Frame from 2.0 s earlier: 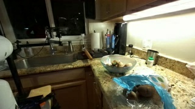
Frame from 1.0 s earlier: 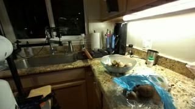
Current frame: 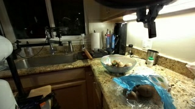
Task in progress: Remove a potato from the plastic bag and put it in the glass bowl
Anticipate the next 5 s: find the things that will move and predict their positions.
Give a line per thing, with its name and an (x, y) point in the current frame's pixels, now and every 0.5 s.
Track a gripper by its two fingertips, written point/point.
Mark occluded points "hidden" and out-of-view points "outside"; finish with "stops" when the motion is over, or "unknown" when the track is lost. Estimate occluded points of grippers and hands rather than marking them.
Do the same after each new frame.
gripper: outside/(156, 38) outside/(155, 42) outside/(156, 49) (190, 79)/(152, 68) (167, 88)/(141, 77) (154, 93)/(132, 82) (154, 94)/(133, 83) (161, 95)/(140, 83) (161, 101)/(141, 88) stops

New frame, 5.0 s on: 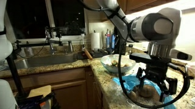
gripper: (161, 101)/(142, 89) (162, 99)/(143, 88) (162, 98)/(144, 87) (160, 98)/(142, 87) (160, 97)/(142, 87) (162, 96)/(144, 85) (162, 97)/(145, 86) (160, 97)/(144, 86) (159, 97)/(143, 87) (157, 96)/(145, 87) (156, 95)/(146, 88)

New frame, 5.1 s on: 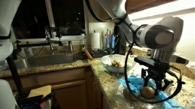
large brown potato: (148, 92) (148, 92) (147, 93) (146, 94) (145, 95) (145, 98) (148, 101) stops
gripper: (156, 95)/(146, 88) (156, 95)/(146, 88) (156, 96)/(146, 88) (155, 97)/(145, 89) (154, 98)/(144, 90) (155, 102)/(144, 94) (157, 104)/(145, 96) (162, 102)/(142, 91) (158, 105)/(139, 93) outside/(139, 96) outside/(141, 97)

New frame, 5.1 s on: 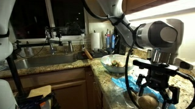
large brown potato: (148, 102) (148, 102) (148, 102) (149, 102) (150, 103) (150, 101) (149, 97) (146, 86) (144, 74) (143, 67) (140, 61)
gripper: outside/(141, 97) outside/(142, 97) outside/(142, 98) outside/(142, 99) outside/(143, 101) (158, 108)/(144, 100) (157, 104)/(143, 96) (153, 91)/(139, 85) (151, 78)/(137, 75) (151, 69)/(137, 68) (148, 63)/(135, 62)

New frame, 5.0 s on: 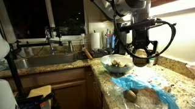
large brown potato: (140, 61) (135, 54) (130, 49) (126, 49) (123, 50) (123, 52) (125, 54) (126, 57) (127, 61) stops
gripper: (148, 63)/(135, 62) (142, 54)/(131, 54) (136, 49)/(125, 50) (130, 49)/(121, 50) (127, 51)/(119, 51) (128, 53)/(120, 53) (129, 55)/(121, 55) (129, 58)/(122, 58) (132, 59)/(122, 58) (138, 57)/(127, 57) (142, 58)/(129, 59)

